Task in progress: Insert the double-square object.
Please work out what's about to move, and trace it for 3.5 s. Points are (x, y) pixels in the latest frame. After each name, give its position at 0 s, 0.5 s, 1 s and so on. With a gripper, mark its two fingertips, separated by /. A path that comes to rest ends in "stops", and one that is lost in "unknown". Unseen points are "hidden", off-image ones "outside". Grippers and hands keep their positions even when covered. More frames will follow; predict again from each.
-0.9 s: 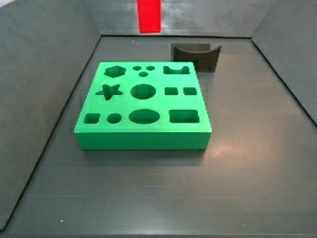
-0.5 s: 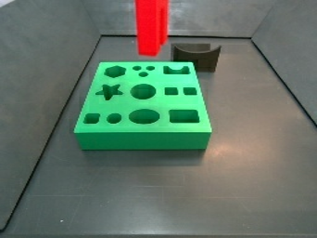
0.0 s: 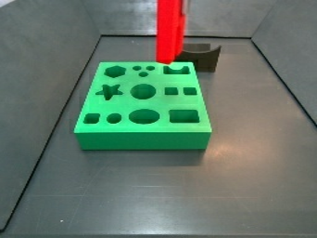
red double-square peg: (171, 27) (182, 33) (184, 42) (183, 53) (185, 63) (186, 72) (185, 81) (184, 86)
gripper: (187, 12)/(165, 9) (197, 23)/(179, 19) (201, 37)/(188, 31) (192, 53)/(186, 45) (196, 64)/(193, 55) (193, 72)/(190, 63) (194, 83)/(192, 73) (192, 89)/(191, 79)

